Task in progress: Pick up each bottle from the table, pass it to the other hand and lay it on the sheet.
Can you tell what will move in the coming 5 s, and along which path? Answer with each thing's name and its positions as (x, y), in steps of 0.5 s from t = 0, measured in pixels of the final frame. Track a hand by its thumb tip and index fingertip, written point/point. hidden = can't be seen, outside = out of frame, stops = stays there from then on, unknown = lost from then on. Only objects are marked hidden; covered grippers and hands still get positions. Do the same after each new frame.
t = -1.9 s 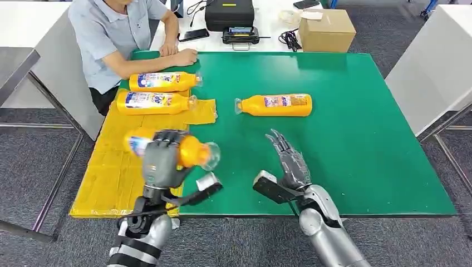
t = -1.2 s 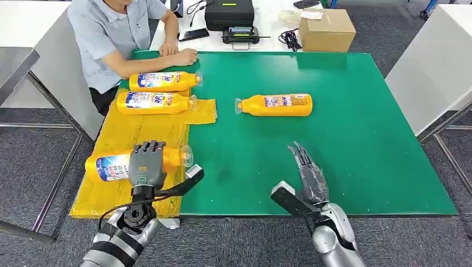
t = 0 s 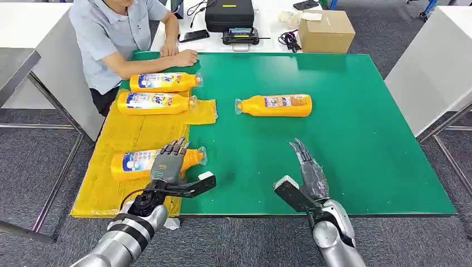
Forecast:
orange detergent bottle: (156, 164) (156, 164) (156, 164) (156, 164) (156, 164) (153, 150) (148, 127) (149, 115) (150, 109) stops
orange detergent bottle: (274, 105) (274, 105) (279, 116) (288, 134) (296, 151) (299, 158) (299, 156) (299, 156) (299, 156) (302, 154) (297, 152)
orange detergent bottle: (156, 103) (156, 103) (156, 103) (156, 103) (156, 103) (156, 102) (156, 101) (156, 97) (158, 92) stops
left robot hand: (187, 170)/(189, 142) (199, 175)/(200, 139) (212, 181)/(211, 139) (227, 187)/(222, 143) (242, 194)/(233, 146) (249, 196)/(238, 148) (250, 197)/(239, 148) (249, 198)/(239, 148) (249, 198)/(238, 149) (250, 200)/(239, 151) (245, 196)/(233, 151)
right robot hand: (298, 180)/(290, 142) (291, 179)/(297, 139) (288, 178)/(299, 137) (289, 176)/(298, 137) (290, 173)/(297, 137) (293, 171)/(297, 136) (296, 169)/(299, 135) (301, 168)/(304, 134) (306, 167)/(309, 135) (312, 167)/(314, 143) (308, 167)/(308, 143)
human hand on the right: (191, 51)/(198, 55) (191, 50)/(197, 54) (204, 67)/(211, 71) (225, 94)/(235, 101) (246, 121)/(258, 130) (226, 124)/(237, 135) (179, 111)/(185, 125) (172, 98)/(177, 115) (171, 42)/(177, 55) (192, 42)/(197, 46) (195, 50)/(200, 54)

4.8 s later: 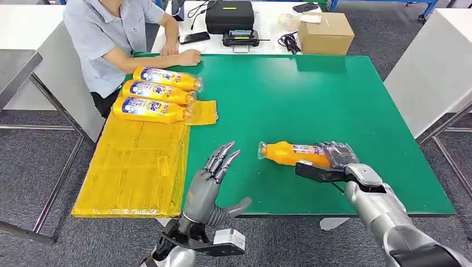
orange detergent bottle: (304, 155) (286, 149) (268, 143) (241, 146) (231, 151) (221, 156) (215, 157) (209, 157) (204, 157) (204, 158) (196, 158)
left robot hand: (250, 200)/(240, 151) (238, 190)/(224, 151) (227, 180)/(208, 150) (223, 175)/(203, 146) (224, 172)/(203, 140) (225, 170)/(202, 135) (220, 165)/(200, 135) (215, 160)/(199, 136) (213, 156)/(198, 136) (220, 159)/(203, 137) (213, 169)/(206, 140)
right robot hand: (314, 167)/(316, 145) (298, 167)/(298, 140) (281, 167)/(279, 135) (258, 171)/(257, 137) (250, 174)/(249, 142) (243, 176)/(242, 148) (237, 177)/(237, 148) (232, 177)/(232, 149) (231, 178)/(230, 148) (247, 177)/(243, 142) (264, 180)/(256, 145)

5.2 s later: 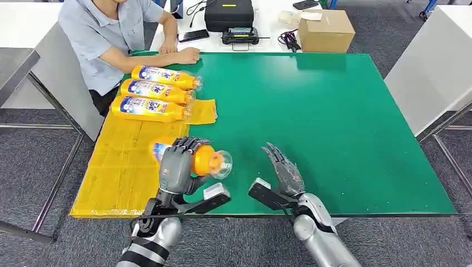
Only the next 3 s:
orange detergent bottle: (190, 158) (175, 161) (162, 163) (160, 160) (163, 157) (166, 154) (170, 150)
left robot hand: (207, 174)/(207, 141) (197, 174)/(196, 144) (186, 170)/(187, 144) (186, 166)/(188, 140) (189, 167)/(194, 141) (194, 169)/(200, 143) (199, 171)/(206, 146)

